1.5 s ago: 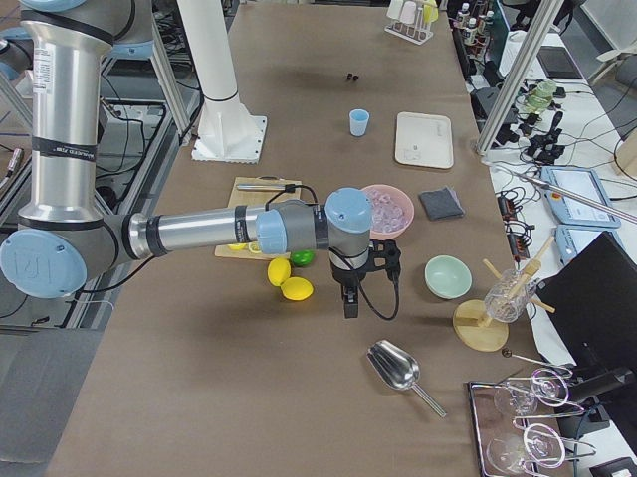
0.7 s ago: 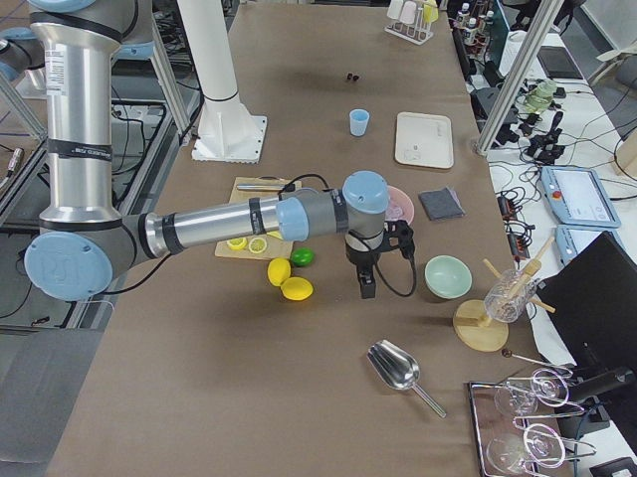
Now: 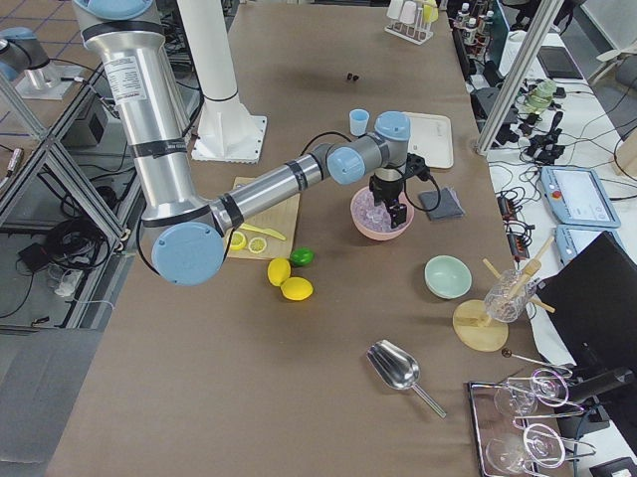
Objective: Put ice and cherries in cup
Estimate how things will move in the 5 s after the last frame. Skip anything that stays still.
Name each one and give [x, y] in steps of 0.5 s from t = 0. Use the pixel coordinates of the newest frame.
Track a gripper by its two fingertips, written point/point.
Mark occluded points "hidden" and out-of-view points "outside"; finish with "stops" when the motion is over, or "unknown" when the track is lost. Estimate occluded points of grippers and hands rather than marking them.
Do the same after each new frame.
clear ice cube: [375, 220] [375, 220] [375, 220] [375, 220] [375, 220] [376, 217] [384, 190] [378, 153] [364, 129] [350, 107] [352, 111]
robot's right gripper: [378, 207]/[394, 227] [364, 201]/[380, 218] [367, 205]/[383, 221] [369, 206]/[383, 222] [367, 212]/[379, 224] [369, 213]/[377, 222] [381, 198]/[388, 206] [375, 145]/[378, 153] [355, 111]/[356, 118] [350, 101]/[350, 108] [352, 104]/[352, 111]

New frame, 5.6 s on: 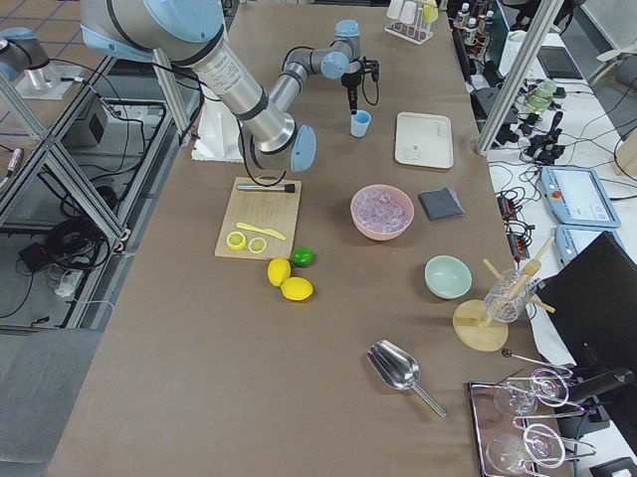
clear ice cube: [388, 216] [388, 216] [388, 216] [388, 216] [388, 216] [388, 215] [387, 213] [385, 210] [383, 202] [374, 146] [361, 115]
robot's right gripper: [353, 105]/[354, 114] [361, 107]/[362, 121] [369, 147]/[375, 161] [389, 190]/[395, 204] [388, 202]/[394, 216] [381, 203]/[388, 216] [375, 207]/[381, 218] [375, 210]/[379, 215] [380, 199]/[383, 204] [371, 141]/[373, 146] [360, 108]/[360, 113]

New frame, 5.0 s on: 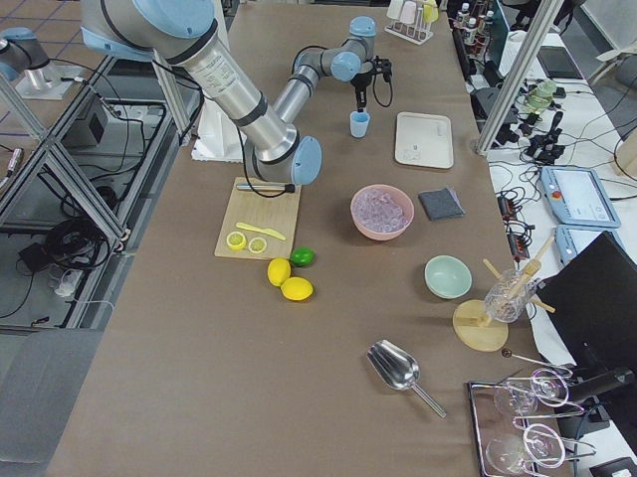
robot's left gripper: outside outside outside outside outside outside/[377, 4] [376, 18]/[375, 25] [370, 44]/[367, 53] [359, 69]/[355, 79] [356, 76]/[353, 82] [355, 78]/[354, 80]
robot's right gripper: [359, 107]/[360, 112] [356, 105]/[357, 109] [357, 101]/[360, 114] [394, 123]/[399, 141] [448, 188]/[458, 214] [422, 246]/[430, 279] [362, 274]/[365, 309] [362, 278]/[365, 313] [360, 282]/[362, 316] [355, 286]/[357, 320] [354, 287]/[355, 322]

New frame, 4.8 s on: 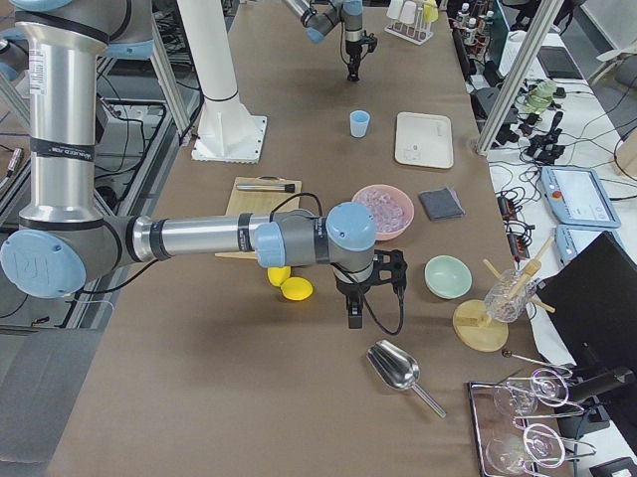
pair of dark cherries: [352, 78] [358, 76] [359, 88] [360, 103] [361, 117] stops
robot's left gripper: [355, 78]/[354, 81] [359, 71]/[358, 73] [372, 71]/[372, 73] [369, 95]/[369, 97] [364, 100]/[365, 103] [369, 84]/[371, 91] [395, 28]/[399, 35] outside outside stops

